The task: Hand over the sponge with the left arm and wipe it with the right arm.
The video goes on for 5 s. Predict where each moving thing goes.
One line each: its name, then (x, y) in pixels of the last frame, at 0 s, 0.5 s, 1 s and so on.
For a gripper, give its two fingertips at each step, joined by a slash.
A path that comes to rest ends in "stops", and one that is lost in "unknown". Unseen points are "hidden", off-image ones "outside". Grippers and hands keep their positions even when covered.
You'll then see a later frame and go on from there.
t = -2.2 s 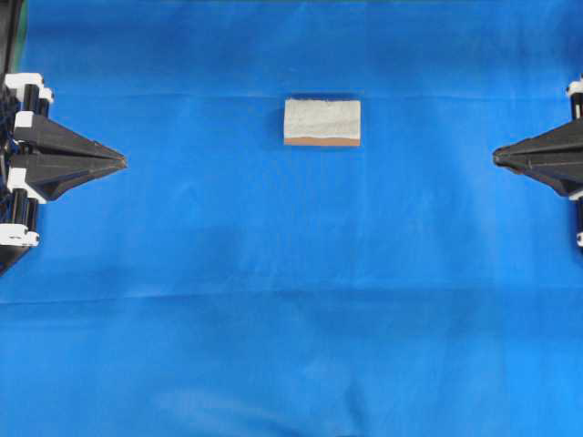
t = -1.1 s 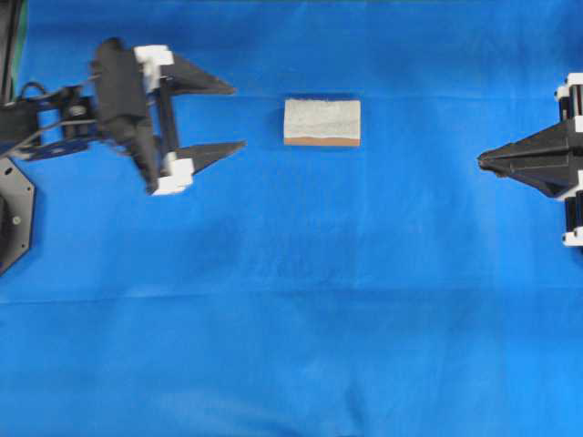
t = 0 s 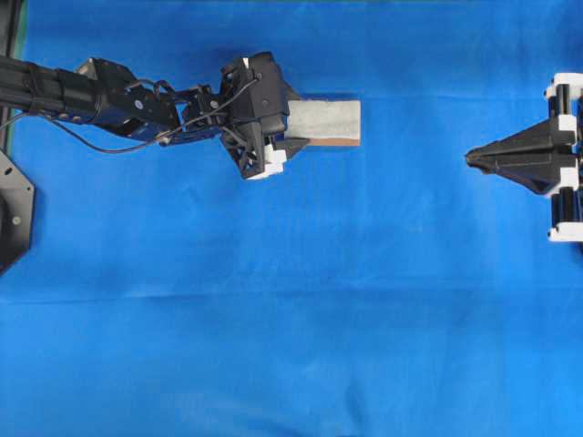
grey and orange sponge: (322, 122) (324, 158) (325, 195) (325, 218) stops
robot's left gripper: (300, 93)/(310, 149) (301, 109)/(307, 134) (307, 149)/(312, 177) (302, 200)/(305, 229) (302, 199)/(305, 228) (302, 196)/(305, 225) (302, 196)/(305, 225) (302, 196)/(304, 223) (303, 198)/(305, 221) (259, 171)/(260, 233) (207, 168)/(203, 232)
robot's right gripper: (474, 174)/(473, 152) (473, 174)/(472, 153) (461, 164)/(461, 144) (452, 164)/(453, 145) (416, 198)/(415, 176) (362, 242)/(361, 175) (330, 249)/(332, 186) (323, 248)/(326, 189) (326, 231)/(327, 204) (329, 230)/(330, 203) (331, 230)/(332, 204)

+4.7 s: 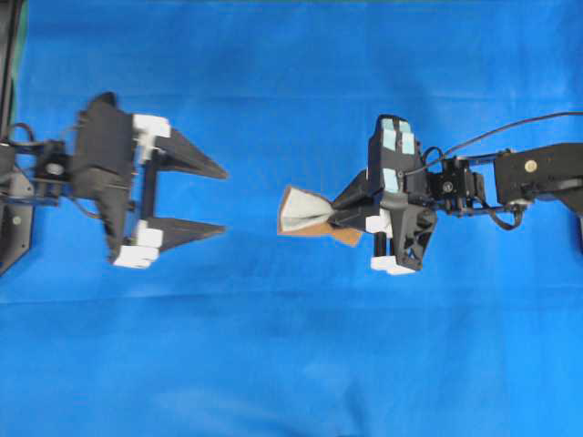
grey and orange sponge: (320, 215) (323, 220) (321, 222) (323, 174) (320, 159) (318, 236) (325, 200) (330, 155) (326, 174) (326, 181) (326, 188)
robot's left gripper: (228, 170)/(226, 233) (207, 167)/(203, 232) (207, 168)/(203, 232) (207, 168)/(203, 232) (207, 168)/(204, 232) (208, 169)/(204, 233) (208, 169)/(204, 232) (211, 171)/(208, 234) stops
robot's right gripper: (331, 230)/(331, 203) (332, 235)/(333, 209) (328, 243)/(329, 219) (329, 179)/(334, 157) (329, 165)/(334, 142) (329, 264)/(330, 240) (333, 234)/(335, 210) (342, 150)/(349, 128) (333, 224)/(336, 201) (333, 277)/(333, 253) (335, 198)/(339, 176)

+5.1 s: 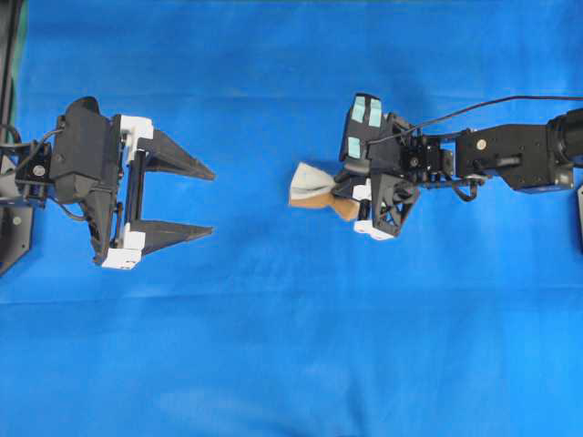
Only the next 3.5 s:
robot's left gripper: (212, 171)/(209, 234) (212, 171)/(209, 234) (212, 172)/(209, 235) (212, 171)/(209, 234) (212, 172)/(209, 234) (179, 160)/(173, 225) (102, 146)/(92, 216) (86, 155)/(76, 222)
robot's right gripper: (335, 196)/(339, 174) (334, 197)/(339, 175) (331, 216)/(340, 162) (345, 209)/(353, 148) (352, 207)/(360, 143) (404, 199)/(410, 131) (500, 190)/(503, 117) (523, 198)/(526, 128)

